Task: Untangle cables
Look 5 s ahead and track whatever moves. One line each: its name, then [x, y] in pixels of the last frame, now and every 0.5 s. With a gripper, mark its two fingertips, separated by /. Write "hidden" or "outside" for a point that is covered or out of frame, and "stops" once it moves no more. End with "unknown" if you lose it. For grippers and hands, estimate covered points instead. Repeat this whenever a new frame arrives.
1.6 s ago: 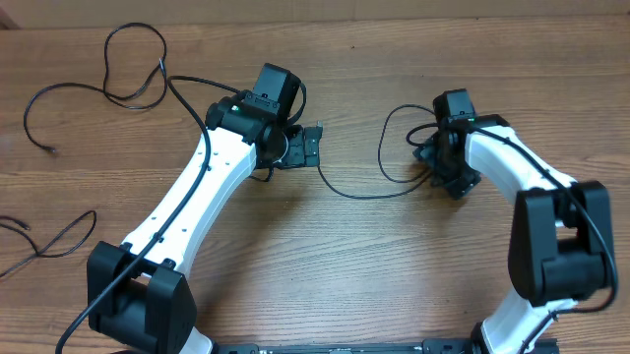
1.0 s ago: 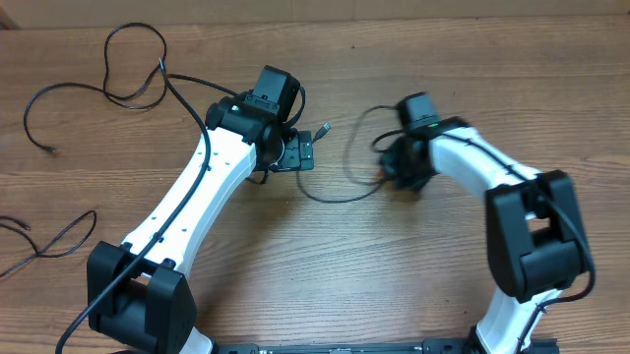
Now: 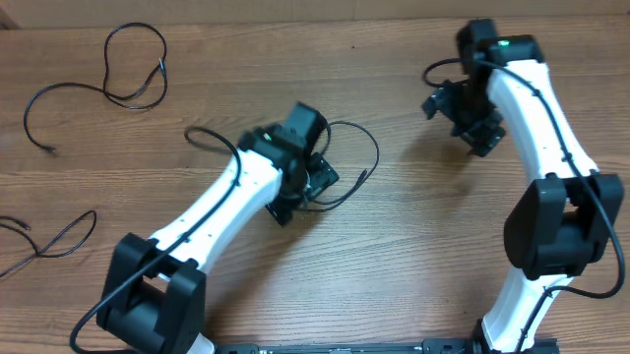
short black USB cable: [328, 166] [327, 166] [326, 166] [316, 170] [306, 173] [306, 173] [306, 173] [306, 173] [295, 177] [267, 187] [262, 189]
robot's left gripper: [293, 214]/[325, 185] [316, 218]/[327, 184] [328, 215]/[330, 202] [282, 216]/[282, 215] [260, 198]/[281, 173] [288, 207]/[308, 184] [272, 222]/[292, 195] [266, 224]/[286, 199] [263, 218]/[267, 214] [189, 218]/[189, 217] [133, 192]/[138, 186]

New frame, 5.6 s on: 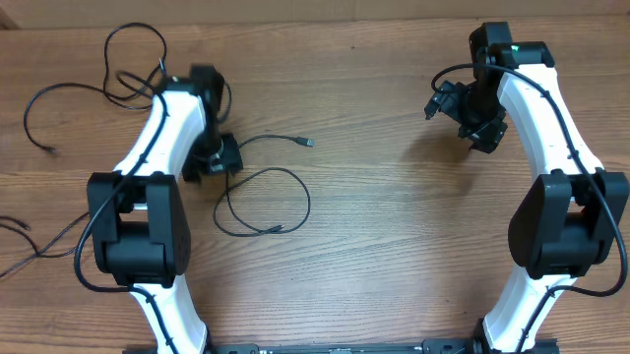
short black USB cable: [262, 189] [272, 180] [213, 177] [141, 183] stops
robot's left gripper: [205, 183]/[234, 176] [240, 192]/[242, 192] [163, 199]/[164, 199] [105, 207]/[105, 207] [108, 186]/[127, 172] [76, 149]/[105, 125] [88, 266]/[154, 235] [101, 321]/[167, 292] outside/[175, 348] [123, 325]/[183, 309] [148, 254]/[205, 250]
robot's right gripper: [431, 119]/[471, 145] [431, 117]/[470, 143] [431, 115]/[470, 141] [431, 105]/[469, 132] stops

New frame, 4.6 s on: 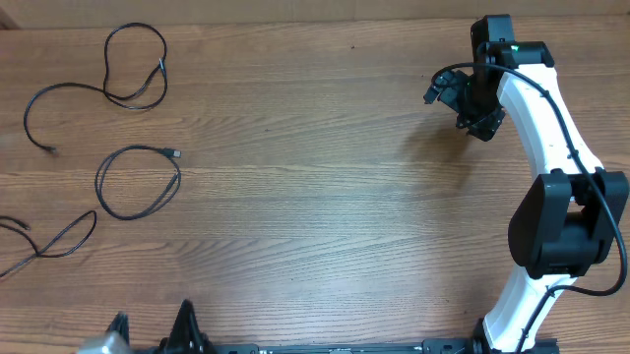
robot's left gripper: [129, 310]/[188, 297] [153, 244]/[208, 239] [171, 223]/[222, 219] [178, 214]/[226, 210] [179, 211]/[230, 213] stops
robot's right gripper: [430, 103]/[468, 130] [430, 103]/[468, 130] [430, 103]/[468, 130] [430, 103]/[468, 130] [430, 103]/[468, 130] [430, 103]/[468, 130] [431, 105]/[469, 131] [435, 113]/[474, 140] [446, 82]/[485, 112] [463, 134]/[501, 161] [477, 188]/[514, 205]

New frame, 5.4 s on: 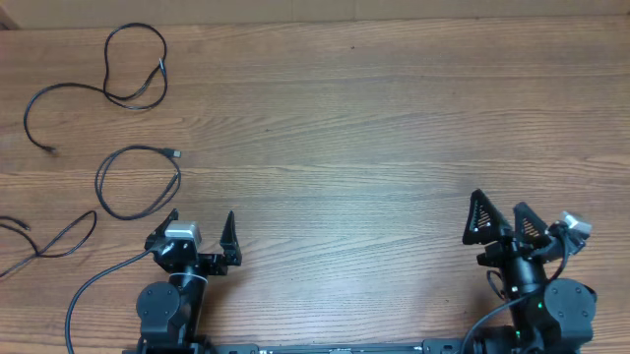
robot's right gripper: [477, 193]/[517, 202] [450, 196]/[501, 190] [441, 203]/[492, 193] [440, 204]/[492, 192] [439, 205]/[491, 192] [439, 205]/[492, 191] [438, 205]/[492, 191] [438, 205]/[492, 191] [442, 204]/[496, 191] stops

